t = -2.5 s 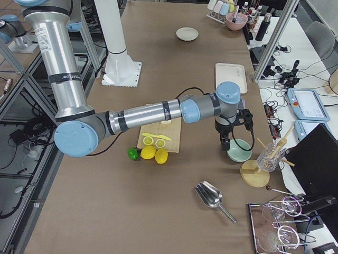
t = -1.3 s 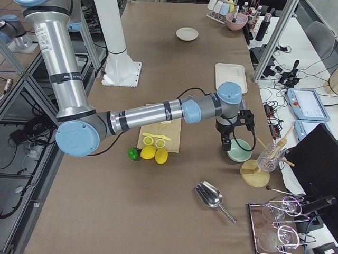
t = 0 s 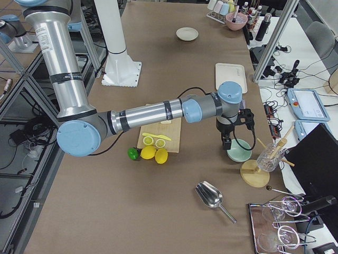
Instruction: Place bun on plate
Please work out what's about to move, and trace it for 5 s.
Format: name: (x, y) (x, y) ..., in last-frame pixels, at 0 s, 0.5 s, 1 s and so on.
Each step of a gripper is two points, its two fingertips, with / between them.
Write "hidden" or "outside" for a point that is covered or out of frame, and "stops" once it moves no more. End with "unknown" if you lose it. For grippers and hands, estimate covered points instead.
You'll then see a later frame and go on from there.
round cream plate: (187, 34) (187, 34) (187, 34) (187, 34) (187, 34) (188, 35) (190, 35) (191, 39) (189, 50) (188, 60) (186, 69)
robot's left gripper: (206, 2)/(204, 6) (200, 15)/(198, 18) (195, 22)/(192, 26) (193, 26)/(190, 29) (192, 29)/(189, 32) (190, 32)/(189, 33) (192, 32)/(192, 32) (198, 33)/(198, 33) (203, 39)/(203, 39) (195, 52)/(195, 52) (185, 65)/(185, 65)
robot's right gripper: (222, 132)/(225, 148) (222, 133)/(224, 149) (222, 132)/(225, 148) (222, 130)/(225, 147) (221, 130)/(224, 147) (221, 131)/(224, 147) (222, 130)/(225, 147) (220, 129)/(223, 145) (223, 127)/(227, 142) (228, 124)/(232, 139) (229, 123)/(233, 138)

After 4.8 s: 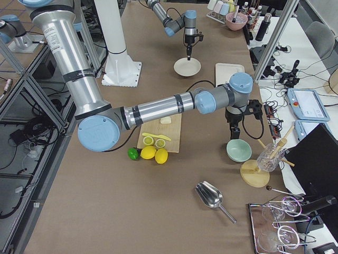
round cream plate: (187, 67) (184, 72) stops
pale bun: (166, 120) (166, 120) (166, 120) (166, 120) (166, 120) (166, 120) (166, 120) (166, 120) (166, 120) (166, 120) (172, 111)
robot's left gripper: (189, 61)/(188, 61) (183, 66)/(183, 66) (191, 57)/(190, 59) (202, 43)/(200, 45) (208, 34)/(207, 36) (210, 30)/(208, 32) stops
robot's right gripper: (229, 123)/(232, 138) (229, 122)/(233, 138) (227, 119)/(231, 134) (218, 112)/(221, 126) (203, 112)/(207, 125) (188, 113)/(190, 125) (176, 113)/(177, 126) (170, 114)/(170, 126) (169, 113)/(169, 125) (166, 113)/(166, 122) (167, 117)/(167, 118)

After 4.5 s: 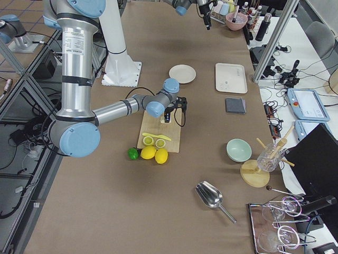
pale bun: (166, 120) (172, 111) (179, 102) (185, 92) (187, 78) (186, 70) (183, 68) (184, 71) (184, 73) hidden hidden
robot's left gripper: (209, 28)/(208, 31) (209, 30)/(207, 33) (208, 31)/(207, 34) (208, 31)/(207, 35) (208, 35)/(207, 38) (208, 36)/(206, 39) (208, 36)/(206, 39) (208, 36)/(206, 39) (209, 34)/(207, 37) (214, 28)/(213, 31) (221, 12)/(221, 16)
robot's right gripper: (166, 113)/(166, 122) (167, 117)/(167, 118) (174, 109)/(174, 110) (187, 89)/(187, 90) (191, 75)/(191, 76) (188, 67)/(188, 68) (183, 67)/(183, 68) (180, 66)/(181, 70) (180, 62)/(182, 72) (187, 63)/(190, 74) (202, 74)/(205, 85)

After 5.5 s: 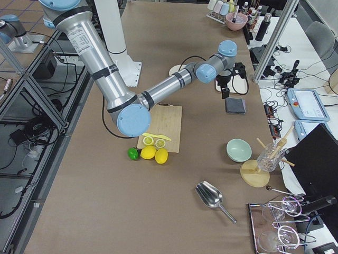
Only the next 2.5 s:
robot's left gripper: outside/(226, 4) outside outside outside stops
robot's right gripper: (219, 86)/(223, 98) (225, 107)/(231, 120) (222, 122)/(227, 138) (221, 131)/(225, 147) (220, 135)/(223, 152) (219, 137)/(222, 153)

